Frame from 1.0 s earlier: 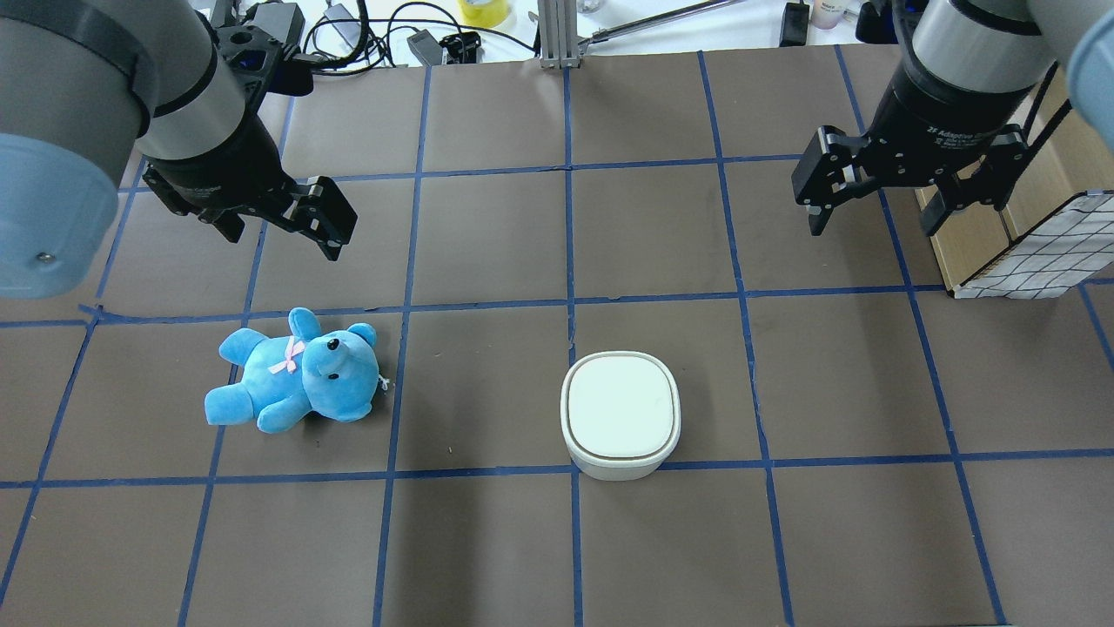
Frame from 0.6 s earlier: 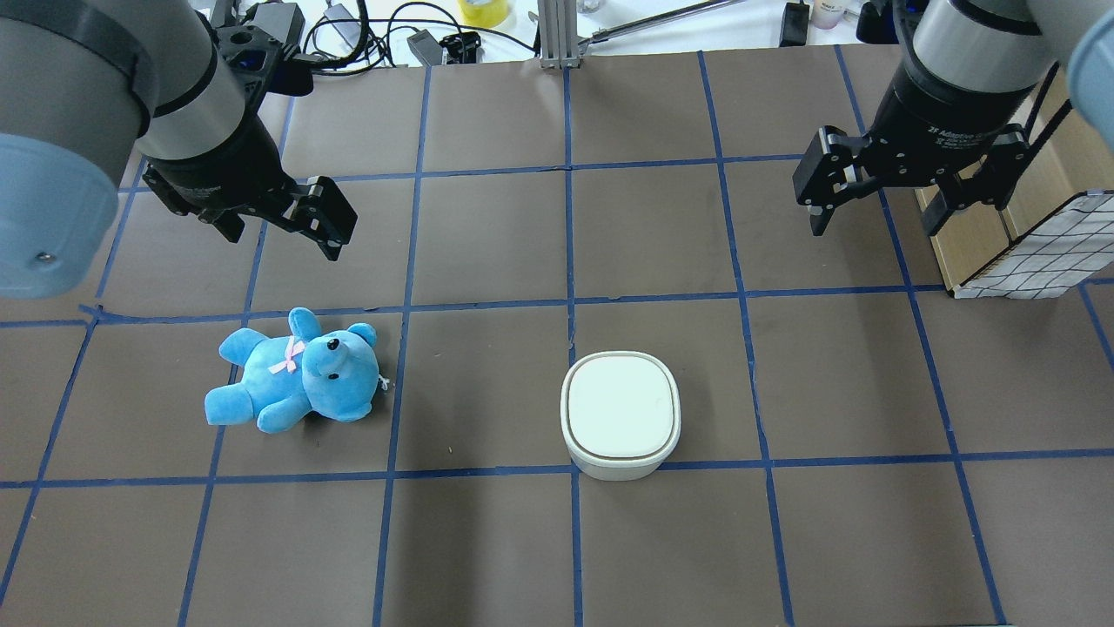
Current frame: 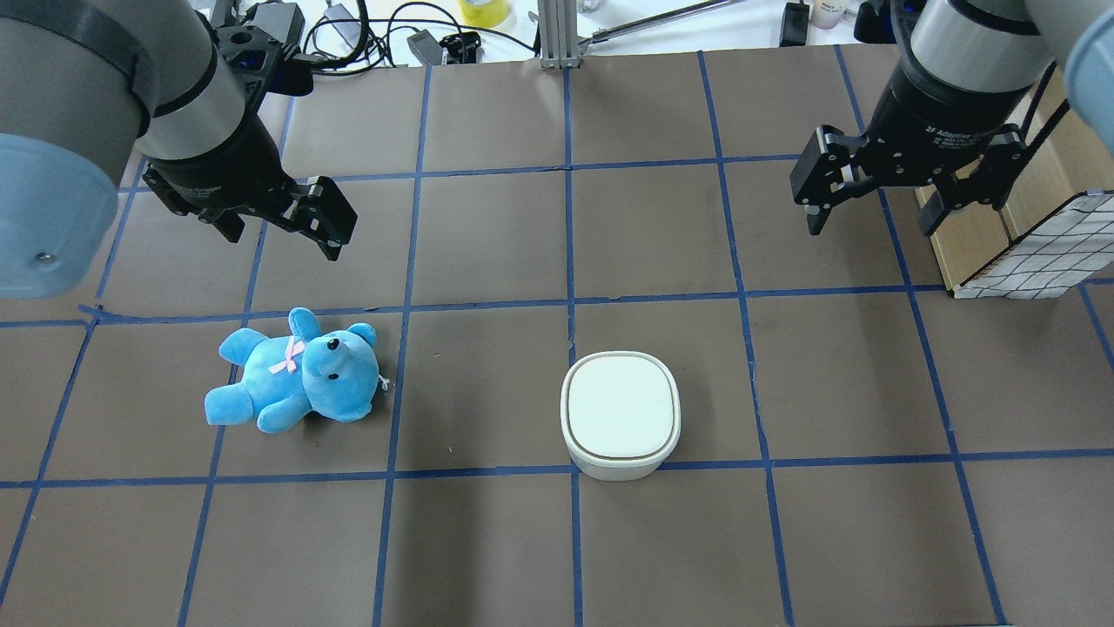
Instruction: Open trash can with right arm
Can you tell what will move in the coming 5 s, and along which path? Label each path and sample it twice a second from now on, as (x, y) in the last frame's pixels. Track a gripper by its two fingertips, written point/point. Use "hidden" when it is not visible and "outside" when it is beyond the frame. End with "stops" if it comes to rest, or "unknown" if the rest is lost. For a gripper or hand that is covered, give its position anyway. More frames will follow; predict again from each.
robot's right gripper: (817, 227)/(920, 228) (818, 225)/(922, 226) (817, 220)/(921, 220) (815, 225)/(919, 225) (812, 229)/(915, 229) (808, 232)/(911, 232) (807, 235)/(910, 235) (787, 255)/(881, 256) (746, 291)/(796, 293) (695, 330)/(700, 330) (667, 359)/(667, 359)

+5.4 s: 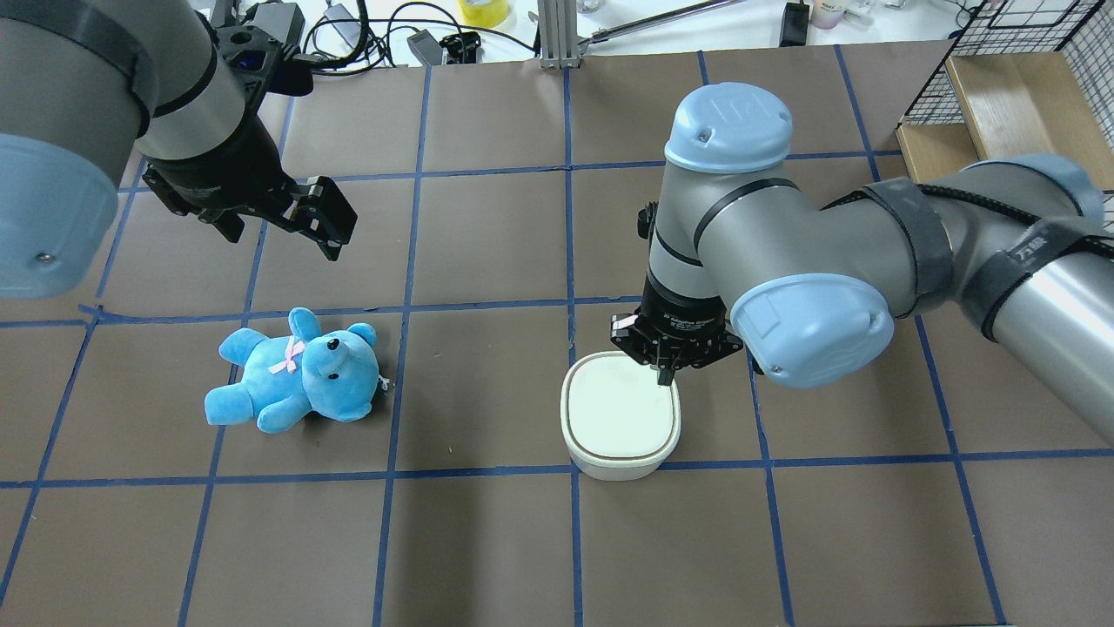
robot's right gripper: (665, 381)/(666, 381) (667, 394)/(667, 394) (667, 406)/(667, 406) (662, 410)/(663, 410) (662, 412)/(663, 412) (653, 367)/(663, 368) (638, 261)/(720, 272) (684, 234)/(775, 237) (764, 226)/(858, 220) (812, 214)/(908, 206) (820, 212)/(917, 206)

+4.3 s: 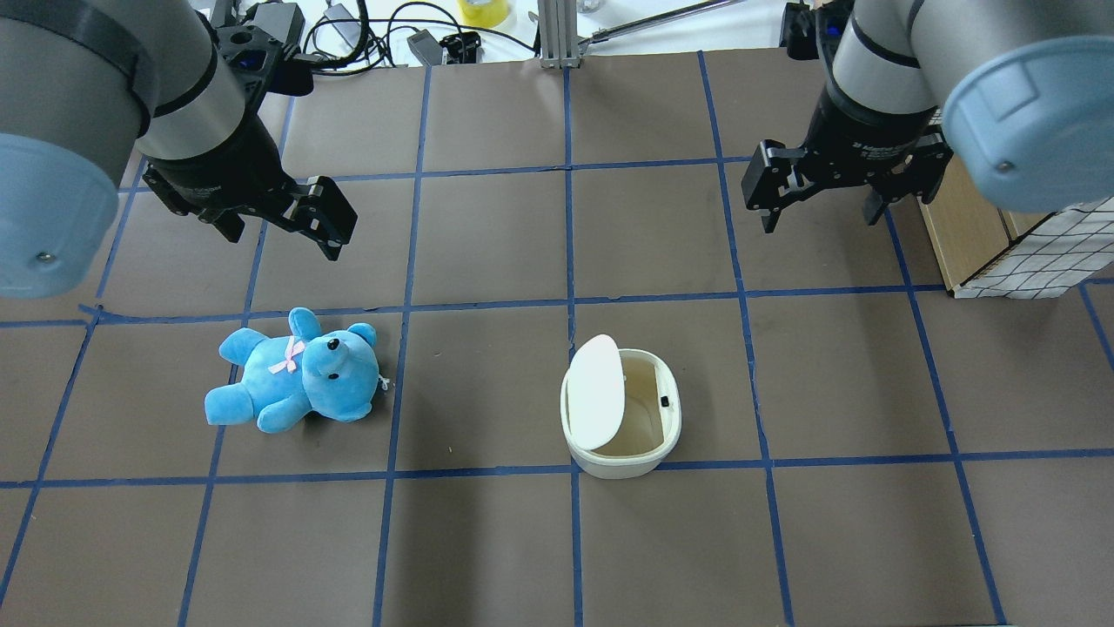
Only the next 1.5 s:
robot's right gripper: (796, 217)/(892, 209) (820, 213)/(916, 206) stops

